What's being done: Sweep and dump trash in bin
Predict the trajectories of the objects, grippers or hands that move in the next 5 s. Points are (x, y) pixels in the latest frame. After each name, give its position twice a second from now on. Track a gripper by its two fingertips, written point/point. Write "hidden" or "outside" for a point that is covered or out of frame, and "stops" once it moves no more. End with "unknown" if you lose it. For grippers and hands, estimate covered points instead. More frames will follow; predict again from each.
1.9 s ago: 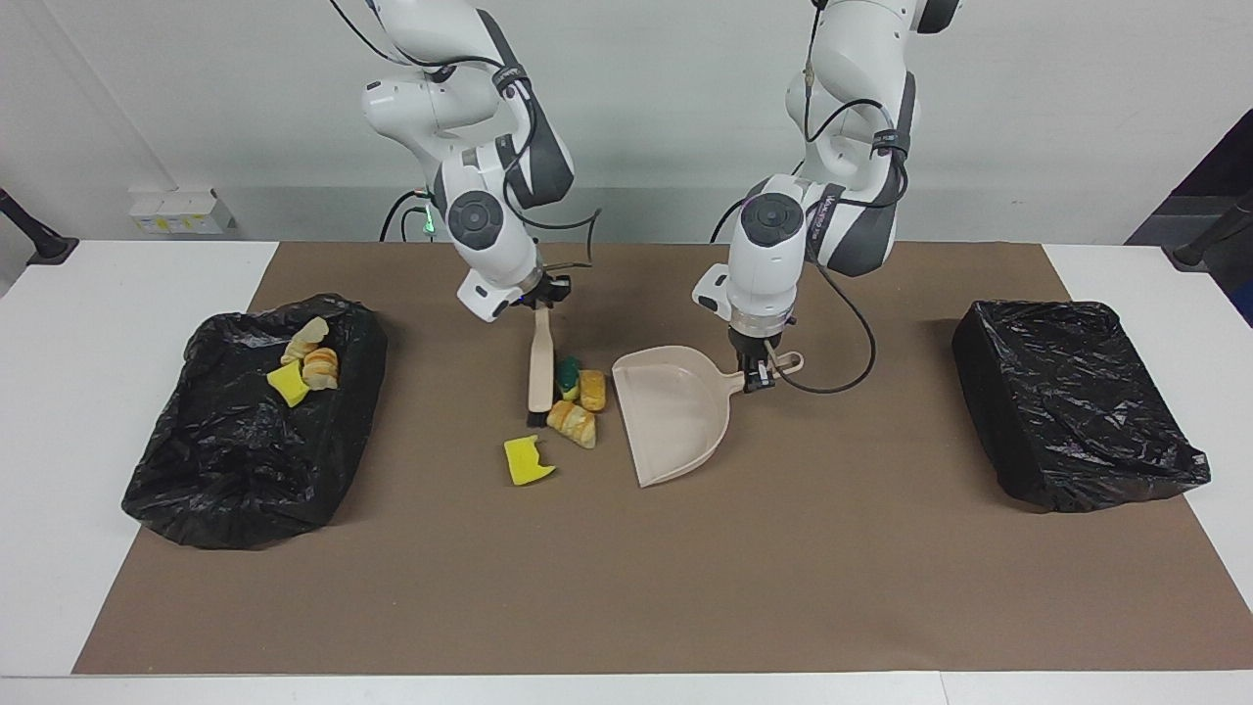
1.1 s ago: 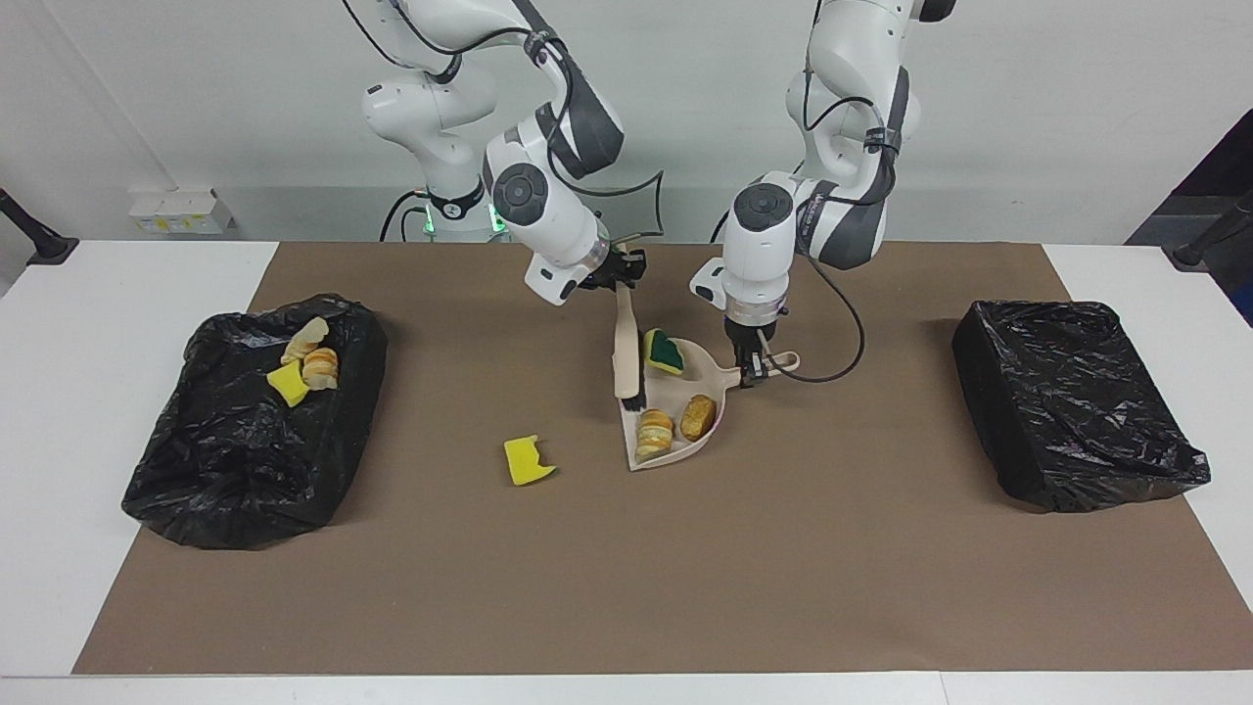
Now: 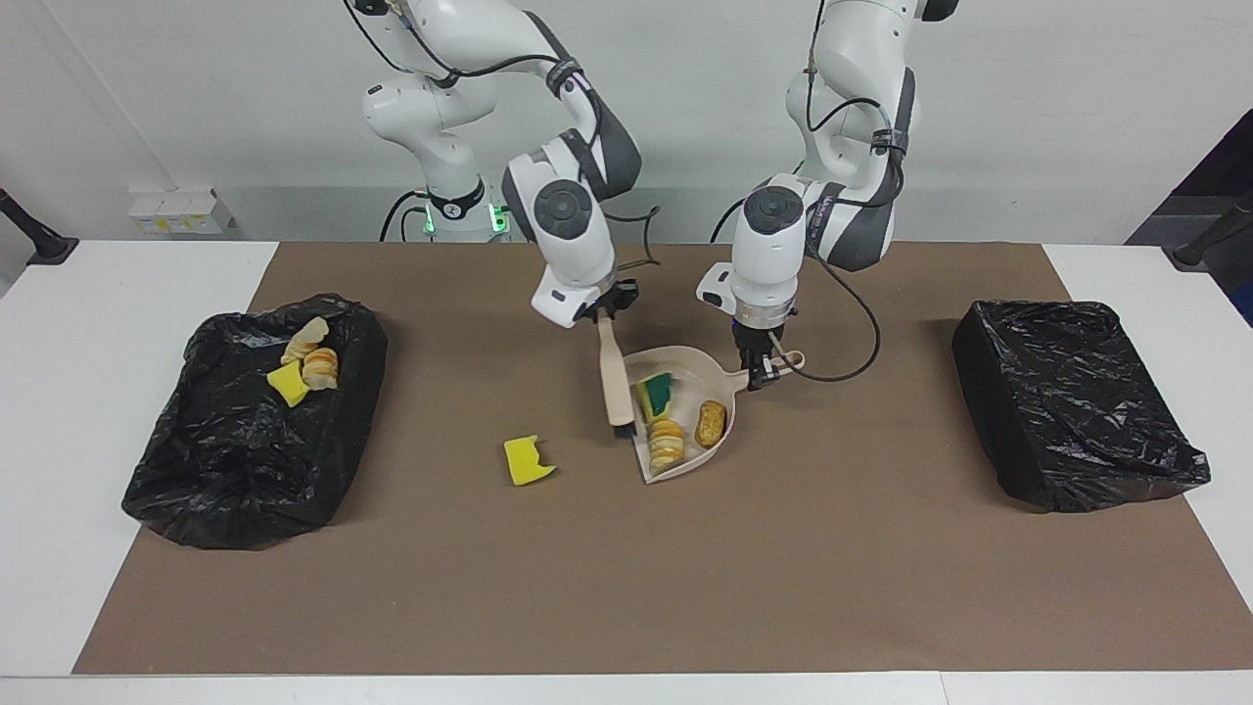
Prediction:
beige hand brush: (613, 374) (637, 346) (606, 325) (518, 378) (516, 411) (602, 403) (616, 369) (607, 331) (610, 308) stops
beige dustpan: (683, 405) (683, 405) (683, 406) (683, 411) (683, 414) (683, 415) (689, 415) (733, 411) (843, 395) (1011, 367) (1112, 348)
yellow sponge piece: (527, 460) (527, 460) (527, 460) (527, 460) (567, 445) (640, 419) (667, 408) (704, 404) (812, 387) (978, 359) (1072, 344)
green and yellow sponge piece: (654, 394) (678, 388) (679, 389) (678, 393) (678, 395) (679, 394) (691, 395) (735, 393) (840, 373) (997, 341) (1093, 323)
striped croissant: (666, 445) (666, 445) (667, 447) (672, 453) (675, 457) (675, 458) (680, 458) (720, 453) (838, 437) (1022, 409) (1120, 390)
golden brown bread roll: (711, 423) (711, 423) (712, 424) (715, 427) (717, 429) (717, 429) (722, 430) (766, 427) (883, 408) (1058, 373) (1155, 353)
robot's left gripper: (746, 374)/(753, 388) (746, 374)/(753, 388) (746, 374)/(753, 388) (745, 375)/(753, 389) (745, 375)/(754, 388) (745, 374)/(754, 388) (750, 376)/(758, 390) (782, 383)/(790, 397) (915, 348)/(927, 363) (1088, 309)/(1108, 322) (1198, 277)/(1219, 289)
robot's right gripper: (596, 319)/(610, 316) (620, 290)/(634, 288) (605, 252)/(619, 250) (491, 316)/(506, 314) (458, 382)/(474, 379) (574, 358)/(587, 353) (593, 311)/(607, 308) (601, 270)/(615, 270) (598, 250)/(611, 249) (597, 261)/(609, 260) (600, 266)/(613, 265)

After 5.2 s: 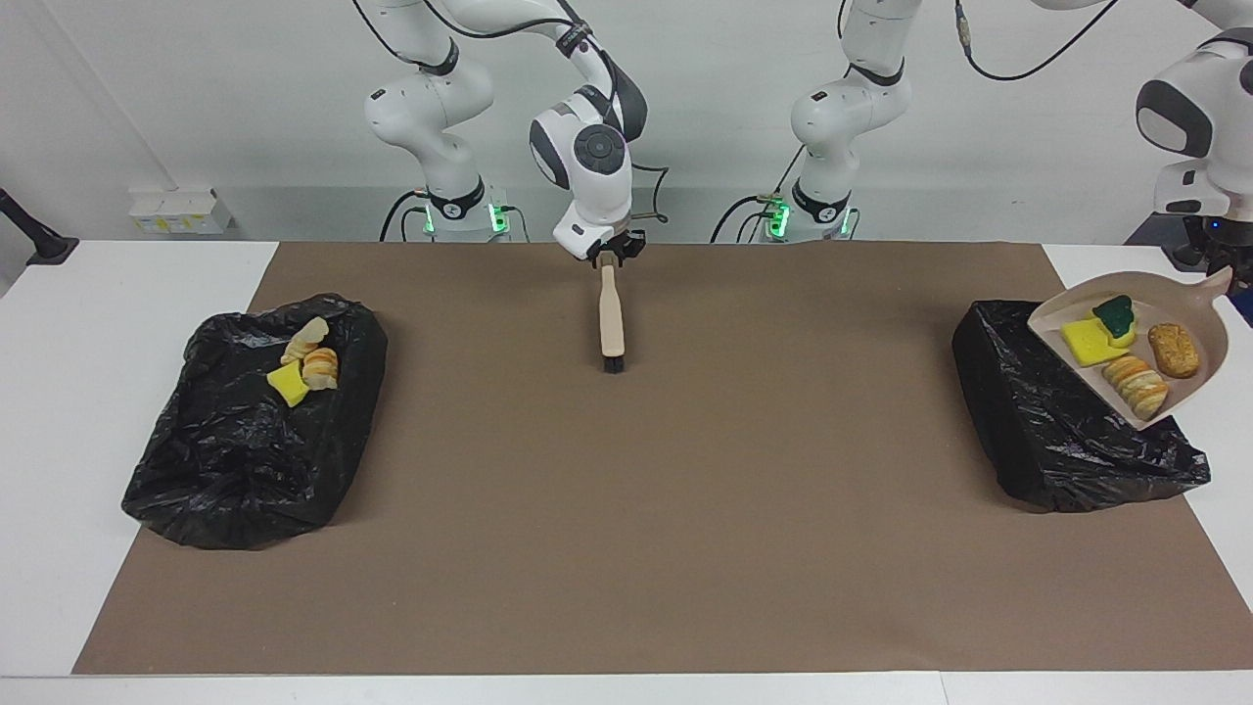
beige dustpan: (1134, 343) (1120, 348) (1107, 353) (1048, 377) (903, 429) (781, 456) (681, 475) (640, 483) stops
yellow sponge piece: (1090, 341) hidden hidden hidden (1042, 337) stops
green and yellow sponge piece: (1114, 319) hidden hidden hidden (1079, 339) stops
striped croissant: (1135, 386) (1116, 398) (1096, 411) (1083, 419) stops
golden brown bread roll: (1173, 349) hidden hidden hidden (1079, 378) stops
robot's left gripper: (1217, 274)/(1236, 287) outside outside (1123, 292)/(1145, 304) (936, 343)/(958, 351) (766, 375)/(787, 378) (664, 393)/(683, 393) (616, 410)/(635, 408) (605, 410)/(648, 407) (668, 385)/(729, 390) (802, 306)/(871, 317)
robot's right gripper: (596, 266)/(618, 265) (585, 273)/(633, 270) (518, 305)/(574, 308) (404, 286)/(469, 289) (310, 225)/(377, 234) (259, 205)/(326, 213) (265, 217)/(333, 224) stops

